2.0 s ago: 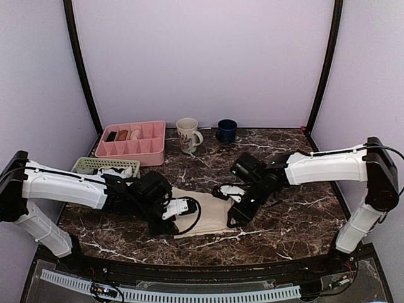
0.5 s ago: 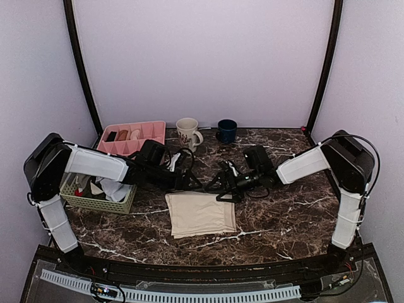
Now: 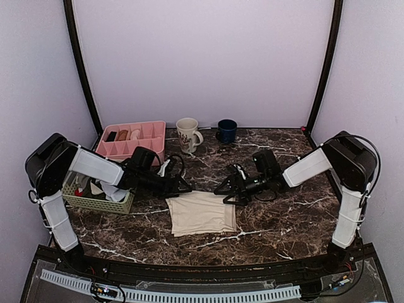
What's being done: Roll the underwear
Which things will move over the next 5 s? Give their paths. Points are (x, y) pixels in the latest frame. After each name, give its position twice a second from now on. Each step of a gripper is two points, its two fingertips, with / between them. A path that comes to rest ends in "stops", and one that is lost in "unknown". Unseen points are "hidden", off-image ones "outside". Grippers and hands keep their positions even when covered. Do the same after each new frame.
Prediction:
beige underwear: (202, 213) (202, 213) (201, 214) (201, 215) (198, 216) (195, 218) stops
robot's left gripper: (178, 194)/(191, 189) (183, 185)/(196, 184) (173, 195)/(186, 194) (179, 196)/(190, 201) (182, 214)/(189, 217) (166, 213)/(178, 221) (150, 188)/(161, 207) (149, 193)/(159, 210) (152, 199)/(159, 215) (153, 203)/(159, 219) (161, 221)/(161, 235)
robot's right gripper: (215, 192)/(224, 201) (214, 185)/(222, 193) (213, 194)/(221, 200) (213, 191)/(222, 196) (214, 220)/(219, 221) (211, 221)/(216, 220) (216, 225)/(218, 216) (220, 238)/(220, 233) (220, 239)/(221, 233) (220, 242)/(221, 236) (220, 237)/(220, 237)

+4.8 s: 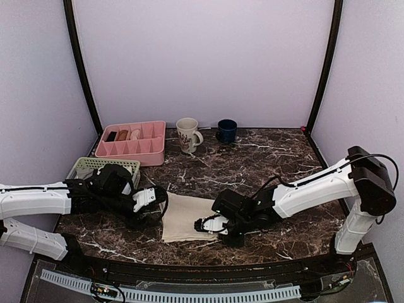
robot's left gripper: (157, 209)/(159, 225) (166, 233)/(165, 245) (169, 240)/(168, 243) (167, 240)/(167, 240) (167, 220)/(167, 220) (172, 208)/(172, 209) (175, 207)/(175, 208) (174, 208)/(174, 208) (172, 204)/(173, 205) (169, 189)/(173, 199) (169, 211)/(173, 218)
robot's right gripper: (220, 238)/(220, 237) (220, 238)/(220, 237) (220, 238)/(220, 238) (225, 245)/(225, 245) (223, 225)/(223, 225) (222, 216)/(223, 216) (224, 217)/(225, 217) (224, 211)/(224, 211) (225, 212)/(225, 211) (221, 208)/(227, 201) (218, 215)/(221, 212)

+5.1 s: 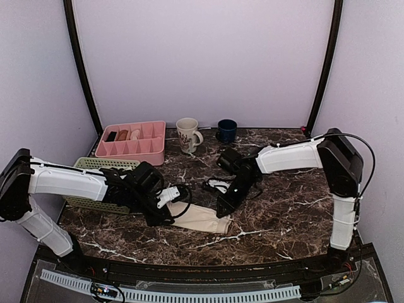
beige underwear: (198, 217) (206, 216) (199, 208) (198, 209) (195, 214) (193, 217) (197, 214) (201, 211) stops
robot's left gripper: (169, 214)/(173, 221) (174, 209)/(177, 215) (171, 180)/(177, 190) (158, 182)/(166, 190) (161, 203)/(168, 209) (168, 233)/(174, 238) (187, 228)/(194, 234) (166, 195)/(183, 211) (173, 205)/(186, 227) (192, 218)/(193, 244) (195, 221)/(194, 242)
robot's right gripper: (219, 217)/(221, 215) (223, 228)/(228, 226) (221, 216)/(230, 215) (212, 218)/(218, 219) (195, 238)/(201, 239) (208, 230)/(212, 231) (215, 225)/(219, 225) (198, 212)/(200, 212) (202, 226)/(203, 226) stops

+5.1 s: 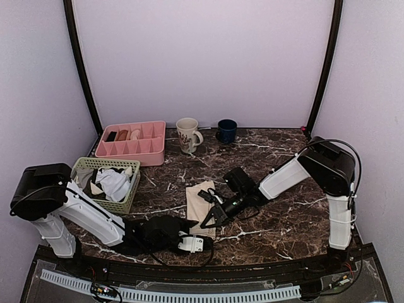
beige underwear: (201, 211) (200, 215) (201, 216) (205, 222) (205, 223) (205, 223) (206, 221) (206, 220) (208, 221) (210, 222) (211, 223)
robot's left gripper: (197, 221)/(196, 237) (193, 237)/(193, 240) (194, 236)/(194, 238) (196, 242)/(196, 244) (197, 243)/(197, 243) (197, 242)/(197, 242) (197, 239)/(198, 240) (198, 236)/(198, 238) (198, 237)/(198, 238) (198, 236)/(198, 237) (179, 219)/(181, 225)
robot's right gripper: (203, 229)/(204, 229) (203, 232)/(203, 232) (216, 232)/(217, 232) (225, 233)/(225, 232) (212, 251)/(212, 250) (209, 235)/(211, 233) (215, 231)/(216, 230) (218, 222)/(219, 219) (212, 228)/(214, 225) (210, 235)/(211, 233) (209, 236)/(209, 235)

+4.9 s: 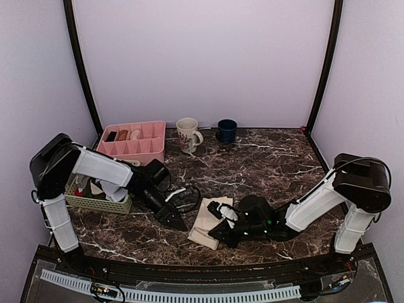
beige underwear: (211, 222) (211, 227) (210, 228) (210, 228) (205, 225) stops
robot's left gripper: (184, 226)/(186, 230) (157, 174)/(171, 196) (180, 213)/(182, 243) (197, 238)/(192, 254) (202, 242)/(200, 249) (199, 247)/(199, 248) (199, 246)/(198, 246) (198, 246)/(198, 246) (182, 216)/(183, 220) (149, 169)/(163, 185) (169, 202)/(174, 225)
robot's right gripper: (209, 235)/(210, 234) (212, 241)/(212, 240) (209, 241)/(209, 240) (208, 240)/(208, 239) (215, 229)/(216, 226) (233, 216)/(237, 207) (218, 251)/(220, 239) (206, 251)/(206, 244) (207, 249)/(207, 247) (205, 240)/(205, 239) (206, 242)/(206, 242)

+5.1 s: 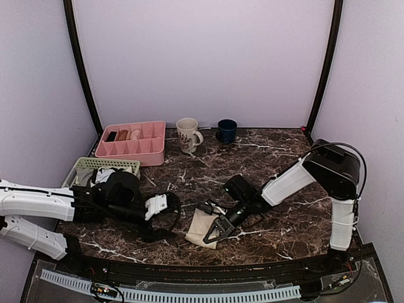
beige underwear: (204, 228) (204, 228) (203, 227) (200, 227) (200, 227) (199, 226) (198, 226) (197, 228) (190, 238) stops
robot's left gripper: (173, 211)/(176, 235) (199, 230)/(196, 248) (203, 236)/(202, 239) (201, 235)/(201, 237) (200, 234)/(200, 235) (201, 233)/(201, 234) (201, 233)/(200, 233) (199, 231)/(198, 231) (170, 168)/(174, 175) (141, 157)/(155, 168) (156, 200)/(161, 222)
robot's right gripper: (206, 242)/(206, 242) (206, 241)/(207, 241) (208, 239)/(209, 239) (227, 218)/(233, 210) (233, 196)/(248, 178) (215, 246)/(217, 227) (207, 249)/(207, 234) (204, 239)/(204, 237) (198, 250)/(198, 248) (193, 248)/(193, 247) (195, 243)/(196, 243)

